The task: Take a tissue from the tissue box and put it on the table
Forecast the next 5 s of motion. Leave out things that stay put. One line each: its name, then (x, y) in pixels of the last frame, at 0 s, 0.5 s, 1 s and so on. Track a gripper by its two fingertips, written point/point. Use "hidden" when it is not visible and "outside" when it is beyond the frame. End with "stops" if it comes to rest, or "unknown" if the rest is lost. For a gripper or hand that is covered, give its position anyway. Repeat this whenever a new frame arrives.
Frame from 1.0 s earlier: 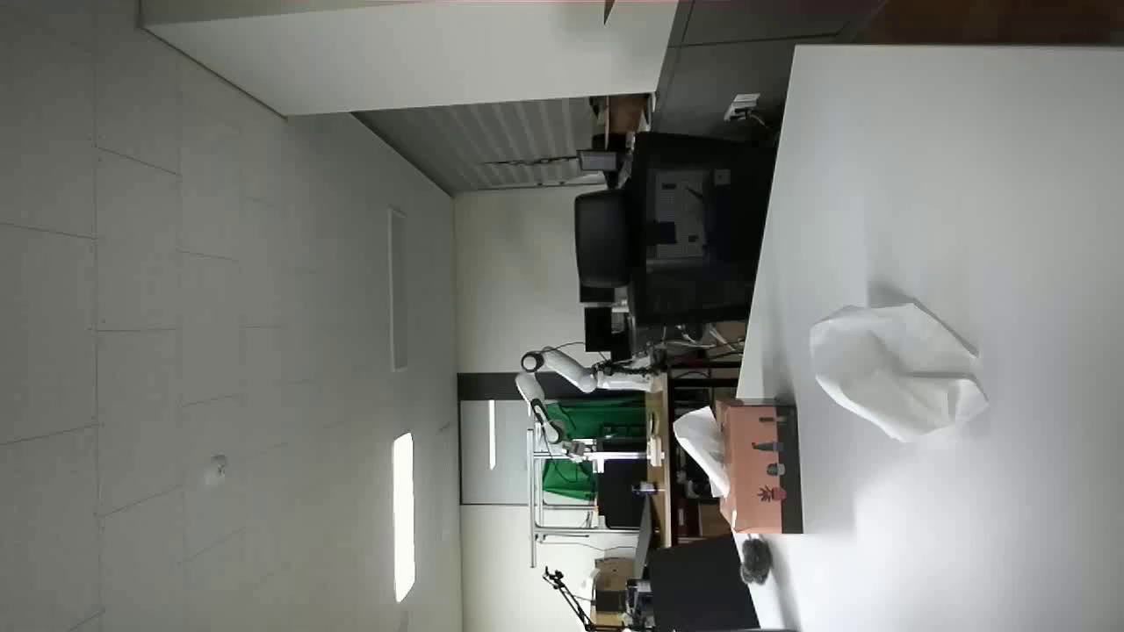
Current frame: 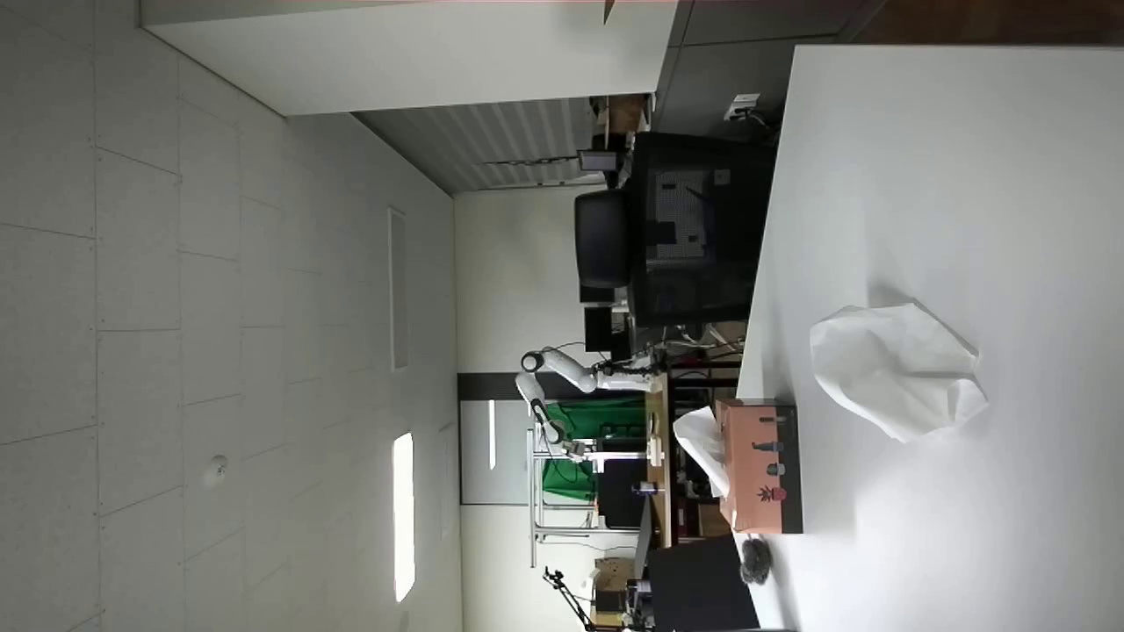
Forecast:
white tissue: (706, 448) (706, 448) (706, 448) (706, 448) (706, 448) (706, 448) (707, 448) (708, 448) (697, 450) (666, 460) (650, 469)
black robot gripper: outside outside (589, 560)/(584, 567) (651, 483)/(642, 492) (688, 441)/(678, 458) (691, 434)/(682, 451) (693, 430)/(686, 442) (695, 427)/(690, 434) (676, 426)/(672, 432) (638, 429)/(635, 434) (616, 432)/(613, 435)

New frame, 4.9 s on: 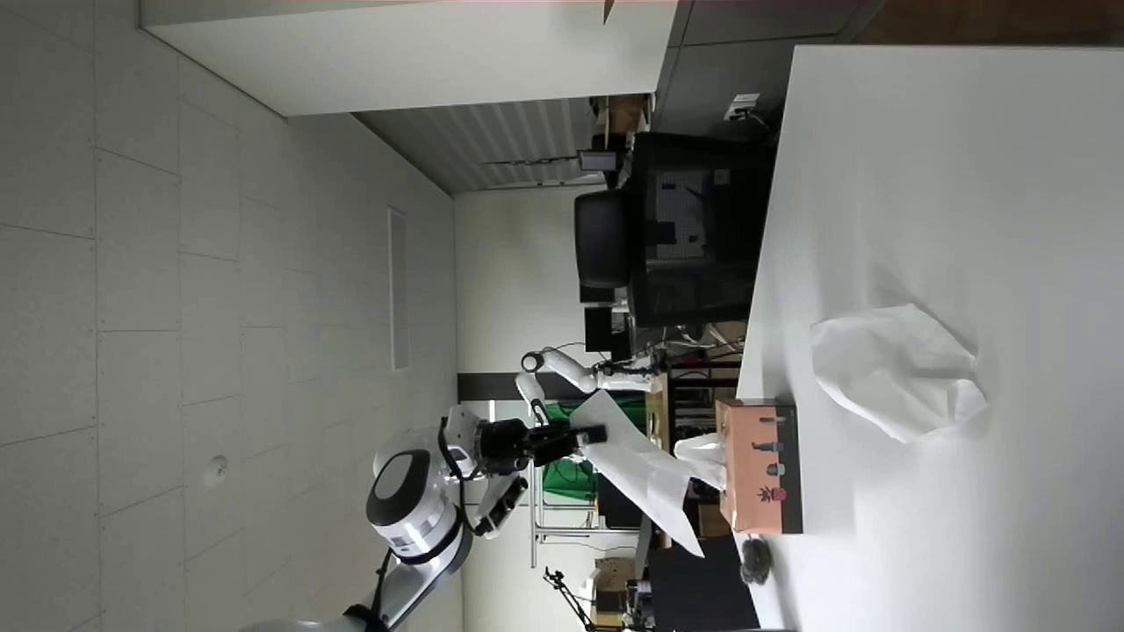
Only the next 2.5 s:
white tissue: (639, 469) (718, 470) (799, 450) (844, 430) (863, 419) (866, 420)
black robot gripper: (606, 432)/(602, 435) (684, 431)/(680, 434) (750, 416)/(746, 419) (776, 398)/(765, 405) (779, 383)/(759, 396) (721, 412)/(704, 423)

